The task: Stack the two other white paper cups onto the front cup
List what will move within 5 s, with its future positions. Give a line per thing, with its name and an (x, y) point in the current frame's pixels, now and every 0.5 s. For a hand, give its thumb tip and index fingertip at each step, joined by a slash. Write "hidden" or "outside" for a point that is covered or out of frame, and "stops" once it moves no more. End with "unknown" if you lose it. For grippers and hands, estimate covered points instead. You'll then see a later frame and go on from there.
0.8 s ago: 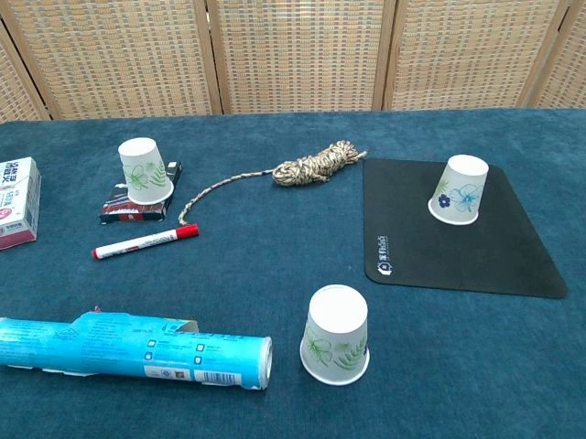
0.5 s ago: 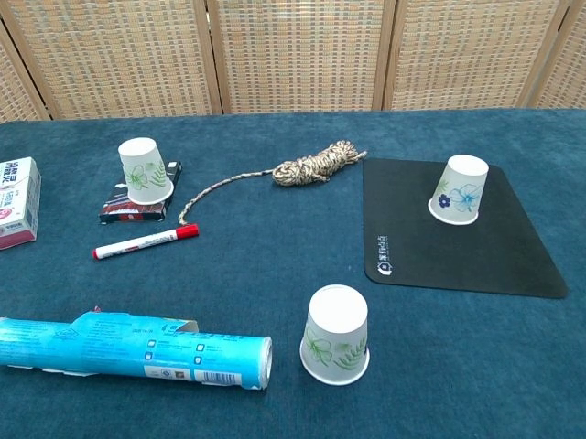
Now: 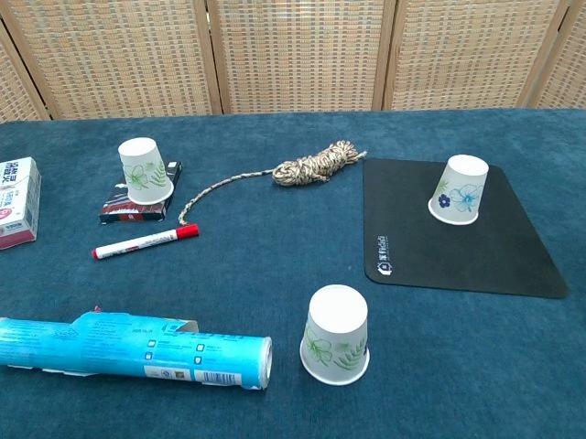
white paper cup with blue flowers: (459, 190) (459, 190) (457, 189) (448, 182) (436, 198) (404, 248) (361, 274) (340, 307) (336, 326) stops
right robot hand: outside outside (480, 189)/(449, 149) (462, 178)/(442, 151) (461, 193)/(425, 160) (436, 244)/(383, 206) (390, 272)/(334, 234) (401, 283)/(302, 205) (481, 228)/(369, 136) outside outside

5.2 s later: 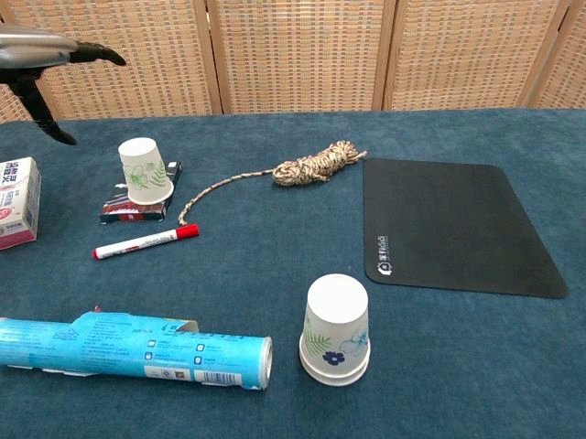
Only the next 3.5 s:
white paper cup with green leaves: (146, 172) (146, 172) (147, 165) (181, 141) (241, 211) (303, 252) (334, 301) (337, 320)
left robot hand: (74, 143)/(124, 63) (130, 176)/(163, 138) (136, 172)/(154, 140) (165, 153)/(192, 112) (216, 224)/(259, 179) (274, 264)/(326, 220) (295, 294)/(401, 232) (240, 225)/(345, 117)

